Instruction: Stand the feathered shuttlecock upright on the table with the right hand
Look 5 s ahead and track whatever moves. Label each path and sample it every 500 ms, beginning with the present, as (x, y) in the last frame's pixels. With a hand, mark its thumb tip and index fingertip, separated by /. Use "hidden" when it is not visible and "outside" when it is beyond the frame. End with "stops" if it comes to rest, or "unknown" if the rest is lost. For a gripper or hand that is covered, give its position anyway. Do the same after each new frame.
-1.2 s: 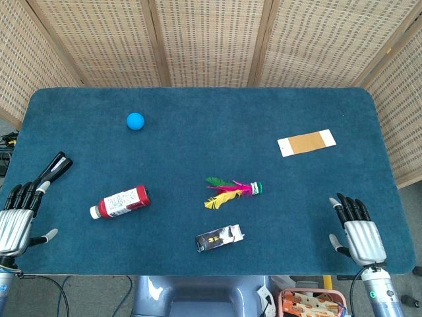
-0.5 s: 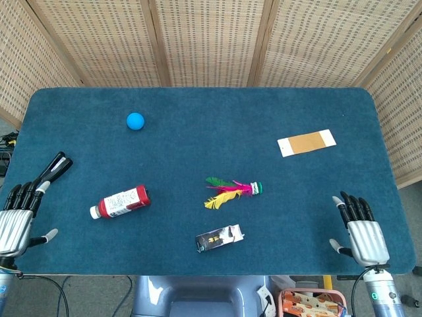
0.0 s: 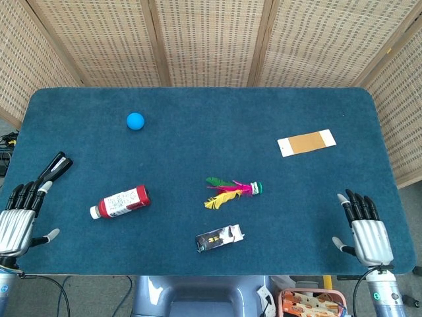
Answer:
feathered shuttlecock: (232, 192) (232, 192) (232, 192) (232, 192) (232, 192) (232, 192) (232, 192) (233, 192) (234, 193) (236, 192) (239, 187)
right hand: (334, 238)/(338, 195) (314, 233)/(318, 191) (262, 215)/(258, 186) (234, 205)/(232, 181) (223, 198)/(219, 177) (226, 196)/(222, 179) (229, 196)/(226, 182) (231, 194)/(227, 182) (233, 193)/(230, 184) (235, 192)/(233, 183) (237, 188)/(238, 177)

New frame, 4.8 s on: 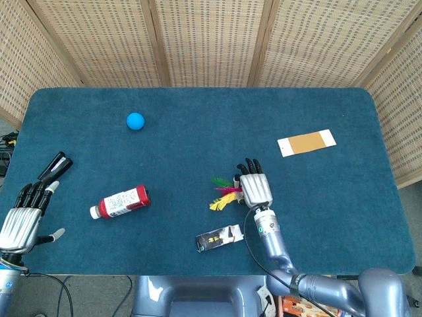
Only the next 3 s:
feathered shuttlecock: (237, 192) (243, 181) (256, 172) (260, 173) (265, 172) (270, 174) (270, 174)
right hand: (237, 192)/(235, 182) (237, 182)/(241, 169) (255, 173)/(262, 160) (260, 174)/(268, 162) (266, 174)/(272, 158) (277, 176)/(284, 149) (320, 206)/(334, 167)

